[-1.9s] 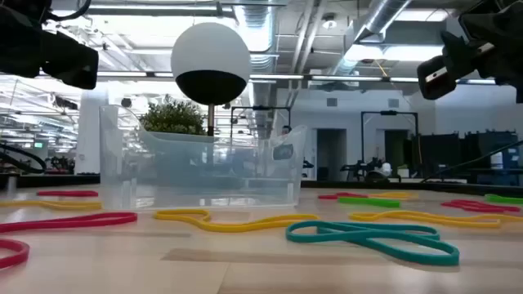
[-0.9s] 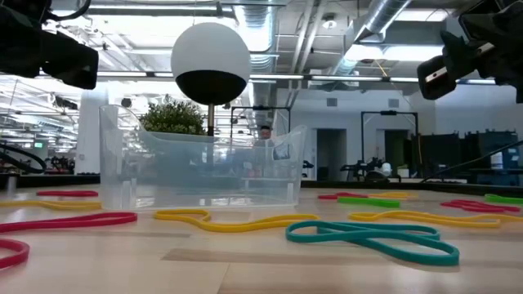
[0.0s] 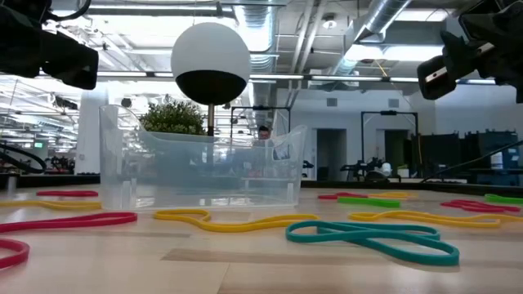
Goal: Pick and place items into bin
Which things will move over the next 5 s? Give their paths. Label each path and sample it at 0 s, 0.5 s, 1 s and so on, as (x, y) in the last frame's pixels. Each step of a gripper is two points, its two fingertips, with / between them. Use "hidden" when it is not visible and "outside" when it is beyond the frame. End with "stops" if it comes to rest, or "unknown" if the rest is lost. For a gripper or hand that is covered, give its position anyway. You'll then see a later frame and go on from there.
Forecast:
green rubber band: (505, 199) (505, 199) (505, 199) (505, 199) (505, 199) (505, 199) (505, 199) (505, 199) (505, 199) (505, 199) (477, 183)
robot's left gripper: (93, 57)/(77, 50) (93, 57)/(77, 50) (94, 56)/(77, 49) (93, 57)/(78, 47) (103, 58)/(90, 48) (109, 56)/(98, 48) (106, 64)/(95, 54) (110, 63)/(99, 55) (112, 60)/(102, 52) (111, 61)/(101, 53) (110, 67)/(101, 57)
robot's right gripper: (461, 24)/(441, 37) (461, 24)/(441, 37) (461, 24)/(441, 37) (460, 23)/(441, 35) (460, 19)/(440, 31) (397, 71)/(392, 79) (386, 64)/(384, 71) (465, 150)/(469, 150) (501, 185)/(501, 180) (502, 204)/(503, 200) (488, 196)/(488, 196)

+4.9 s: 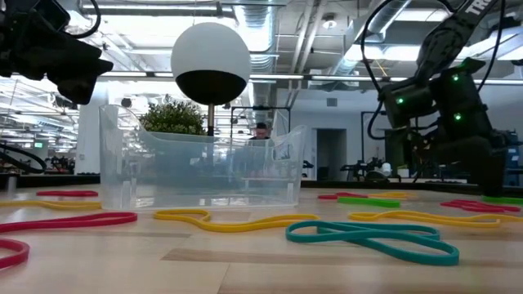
green rubber band: (503, 200) (371, 115) (273, 86) (242, 146) (234, 188) (233, 195) stops
robot's left gripper: (110, 66)/(101, 57) (110, 67)/(101, 58) (111, 67)/(101, 58) (110, 67)/(101, 58) (110, 68)/(101, 58) (110, 68)/(101, 58) (106, 66)/(95, 55) (106, 68)/(95, 57) (106, 69)/(95, 58) (108, 64)/(97, 54) (111, 0)/outside
robot's right gripper: (496, 203)/(496, 202) (372, 114)/(372, 114) (241, 52)/(241, 52) (227, 145)/(227, 145) (215, 181)/(216, 181) (234, 109)/(236, 113) (303, 45)/(305, 50) (365, 111)/(364, 113) (366, 191)/(366, 190) (367, 201)/(368, 200) (364, 209)/(365, 208)

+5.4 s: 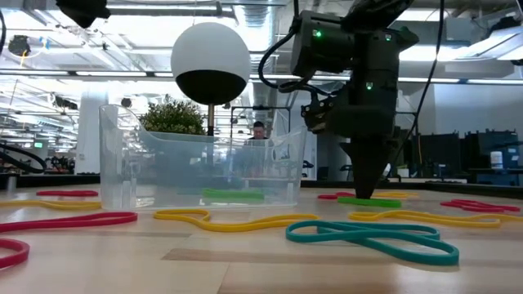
green rubber band: (369, 202) (283, 96) (235, 96) (226, 154) (222, 172) (224, 168) (229, 181) (230, 197) stops
clear plastic bin: (201, 165) (201, 165) (201, 165) (201, 165) (194, 164) (181, 164) (176, 164) stops
yellow rubber band: (51, 205) (51, 205) (51, 205) (51, 205) (47, 205) (39, 205) stops
robot's left gripper: (109, 16)/(100, 7) (107, 22)/(98, 12) (108, 26)/(99, 17) (108, 26)/(100, 17) (108, 27)/(100, 18) (108, 27)/(100, 18) (108, 27)/(100, 18) (108, 27)/(100, 18) (115, 23)/(107, 15) (116, 22)/(109, 13) (118, 23)/(112, 13)
robot's right gripper: (361, 209)/(361, 209) (298, 90)/(298, 90) (224, 82)/(224, 82) (226, 156)/(226, 156) (220, 175)/(220, 175) (219, 159)/(219, 159) (223, 158)/(223, 158) (212, 161)/(213, 164) (204, 76)/(206, 83) (267, 29)/(266, 37) outside

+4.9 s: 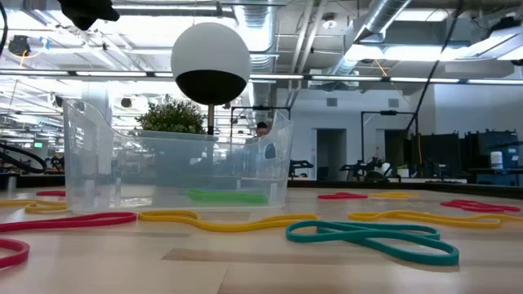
red rubber band: (67, 194) (67, 194) (67, 194) (67, 194) (67, 194) (84, 153) (175, 34) (164, 77) (129, 133) (131, 171) (140, 199)
robot's left gripper: (119, 18)/(113, 8) (74, 102)/(67, 99) (70, 160)/(61, 159) (66, 190)/(59, 192) (68, 201)/(66, 201) (90, 114)/(90, 114) outside (152, 41)/(152, 41) (121, 83)/(121, 83) (126, 98)/(123, 96) (137, 76)/(130, 71)
robot's right gripper: outside outside (368, 51)/(364, 58) (357, 80)/(355, 87) (357, 85)/(354, 92) stops

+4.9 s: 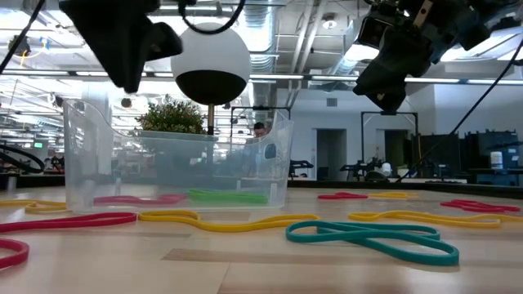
red rubber band: (47, 232) (47, 232) (47, 232) (47, 232) (48, 233) (48, 233) (70, 219) (107, 196) (143, 173) (154, 169) (147, 178)
robot's left gripper: (133, 90)/(126, 87) outside (20, 64)/outside outside outside outside outside outside (152, 70)/(152, 70) (132, 146)/(132, 146) (139, 146)/(130, 147)
robot's right gripper: (357, 85)/(354, 92) (357, 85)/(354, 92) (357, 85)/(354, 91) (362, 82)/(358, 89) (368, 78)/(364, 85) (368, 78)/(364, 85) (357, 85)/(354, 91) (372, 75)/(368, 83) (416, 52)/(409, 64) (428, 45)/(420, 57) (418, 49)/(413, 60)

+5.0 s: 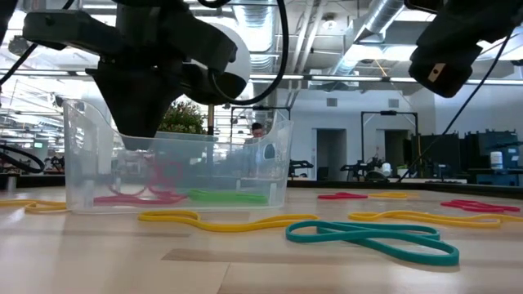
red rubber band: (479, 206) (479, 206) (479, 206) (479, 206) (479, 206) (479, 206) (479, 206) (473, 199) (374, 167) (253, 129) (162, 124)
robot's left gripper: (139, 146)/(130, 147) (127, 75)/(115, 74) outside outside (121, 57)/(116, 54) (122, 69)/(117, 67) (122, 69)/(117, 67) (122, 69)/(117, 67) (122, 69)/(117, 67) (125, 68)/(121, 67) (134, 60)/(133, 59)
robot's right gripper: (418, 49)/(413, 60) (391, 58)/(388, 68) (360, 58)/(357, 65) (348, 76)/(346, 81) (404, 127)/(403, 129) (483, 194)/(484, 191) (477, 204)/(478, 202) (453, 212)/(455, 210) (372, 154)/(372, 154) outside (160, 82)/(160, 82)

